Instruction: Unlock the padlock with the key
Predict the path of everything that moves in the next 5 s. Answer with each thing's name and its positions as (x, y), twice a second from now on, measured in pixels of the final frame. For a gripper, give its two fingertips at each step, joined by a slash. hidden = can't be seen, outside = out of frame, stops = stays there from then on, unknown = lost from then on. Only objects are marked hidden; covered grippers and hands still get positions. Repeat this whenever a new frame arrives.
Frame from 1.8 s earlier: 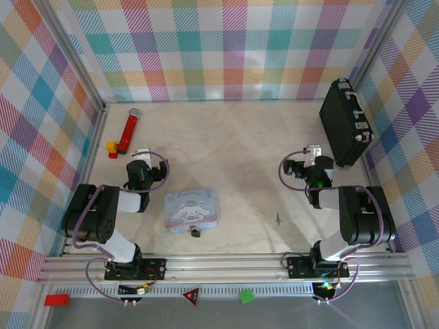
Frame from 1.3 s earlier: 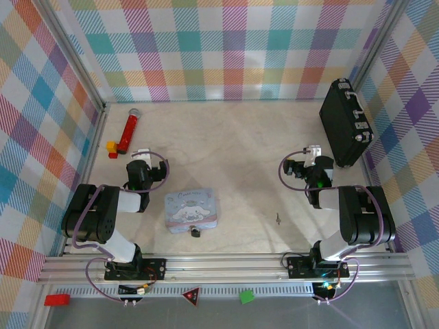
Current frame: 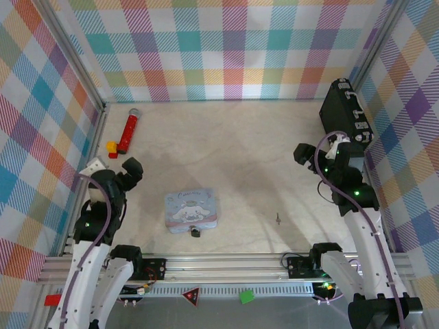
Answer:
small silver key: (278, 219) (278, 219) (278, 219) hidden hidden hidden hidden hidden (227, 167) (212, 168) hidden
robot's left gripper: (111, 178)/(132, 161) (163, 190)/(185, 187) (169, 196)/(193, 197) (166, 222)/(191, 224) (173, 220)/(198, 223) (173, 215)/(199, 216) (160, 202)/(185, 198) (180, 193)/(201, 187) (190, 186)/(202, 174) (200, 179)/(204, 161) (208, 173)/(210, 158)
robot's right gripper: (300, 148)/(321, 158) (272, 182)/(294, 189) (268, 211)/(287, 216) (269, 212)/(288, 217) (273, 221)/(284, 224) (278, 224)/(279, 224) (271, 207)/(271, 207) (249, 185)/(249, 185) (226, 170)/(226, 170) (211, 169)/(211, 169) (207, 173)/(207, 173)

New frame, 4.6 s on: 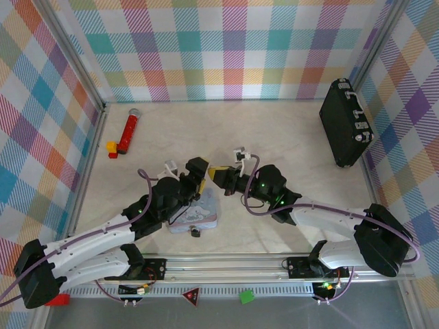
small silver key: (209, 168) hidden (212, 174) (213, 173) (214, 174) (216, 175) (217, 175) (216, 168) hidden hidden hidden
robot's left gripper: (203, 178)/(207, 161) (208, 172)/(210, 159) (209, 170)/(210, 161) (213, 171)/(215, 159) (217, 172)/(220, 161) (214, 170)/(216, 163) (215, 167)/(215, 167) (210, 161)/(210, 161) (228, 152)/(228, 152) (231, 148)/(231, 148) (230, 148)/(230, 148)
robot's right gripper: (209, 171)/(209, 171) (207, 173)/(207, 173) (213, 178)/(213, 178) (214, 178)/(214, 178) (212, 176)/(212, 176) (216, 180)/(216, 180) (216, 180)/(216, 180) (231, 167)/(238, 168) (229, 158)/(233, 161) (230, 155)/(231, 156) (230, 157)/(230, 157)

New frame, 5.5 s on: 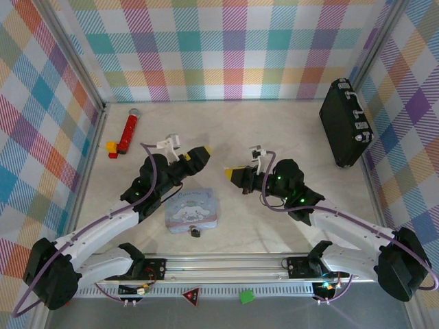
small silver key: hidden hidden hidden hidden (216, 170) (215, 168) (215, 167) (221, 165) (230, 167) (243, 177) (245, 178)
robot's left gripper: (200, 153)/(209, 149) (213, 163)/(219, 163) (215, 167)/(219, 167) (216, 169)/(217, 169) (214, 166)/(214, 166) (212, 166)/(212, 166) (212, 164)/(212, 164) (213, 163)/(213, 163) (177, 172)/(198, 168) (160, 216)/(188, 219) (165, 228)/(190, 235)
robot's right gripper: (227, 172)/(227, 172) (222, 178)/(222, 178) (221, 177)/(221, 177) (220, 176)/(220, 176) (219, 169)/(220, 169) (217, 169)/(218, 168) (215, 171)/(216, 170) (215, 170)/(215, 170) (234, 167)/(234, 167) (246, 180)/(246, 180) (248, 181)/(248, 181)

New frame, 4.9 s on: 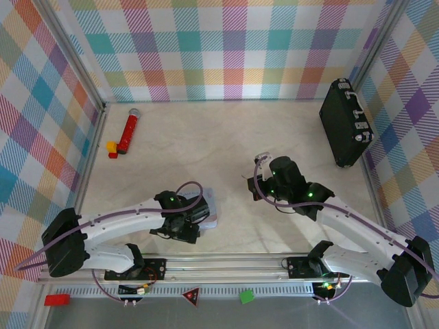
small silver key: (246, 178) (244, 179) (244, 181) (245, 184) (246, 187) (247, 188) (246, 188) (246, 189) (245, 190) (240, 197) (232, 204)
small dark padlock: (195, 232) (205, 218) (211, 209) hidden hidden hidden hidden hidden hidden hidden hidden
light blue cartoon tin box: (191, 210) (203, 195) (212, 183) (214, 179) (215, 175) (216, 173) (215, 173) (216, 174) (216, 175) (219, 175) (221, 174)
robot's left gripper: (162, 230)/(188, 236) (181, 215)/(199, 221) (188, 190)/(206, 194) (183, 188)/(204, 189) (202, 199)/(221, 201) (209, 194)/(224, 196) (210, 193)/(222, 194) (211, 193)/(220, 194) (212, 196)/(218, 196) (217, 192)/(223, 191) (216, 193)/(222, 191)
robot's right gripper: (248, 181)/(248, 181) (246, 180)/(246, 180) (247, 184)/(247, 184) (248, 189)/(248, 189) (247, 191)/(247, 191) (248, 192)/(248, 192) (249, 192)/(249, 192) (248, 192)/(248, 192) (248, 193)/(248, 193) (243, 197)/(243, 197) (234, 208)/(234, 208)

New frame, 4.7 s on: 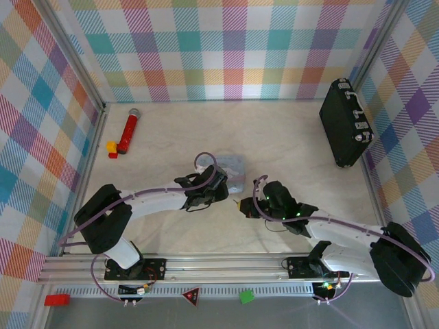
small silver key: (236, 202) (229, 205) (228, 202) (227, 199) (226, 198) (225, 198) (225, 197) stops
robot's right gripper: (239, 205)/(239, 205) (232, 208)/(232, 208) (230, 203)/(230, 203) (230, 202)/(230, 202) (228, 201)/(228, 201) (228, 200)/(228, 200) (228, 200)/(228, 200) (227, 197)/(227, 197) stops

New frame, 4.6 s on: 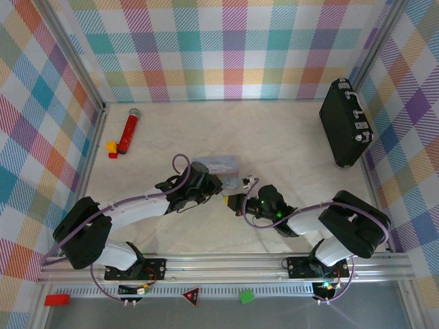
small silver key: (223, 195) (223, 194) (224, 193) (225, 192) (228, 190) (230, 189) (231, 189) (231, 188) (230, 188) (229, 190) (229, 185)
robot's left gripper: (217, 189)/(221, 185) (217, 189)/(220, 184) (216, 187)/(220, 183) (219, 186)/(223, 182) (223, 185)/(228, 181) (225, 185)/(229, 181) (226, 185)/(231, 182) (227, 184)/(231, 180) (225, 186)/(230, 181) (225, 189)/(229, 184) (225, 184)/(228, 179)
robot's right gripper: (225, 197)/(225, 197) (226, 196)/(226, 196) (225, 193)/(225, 193) (227, 193)/(227, 193) (231, 191)/(231, 191) (234, 190)/(234, 190) (235, 189)/(235, 189) (235, 187)/(235, 187) (234, 186)/(234, 186) (232, 189)/(232, 189) (232, 184)/(232, 184)

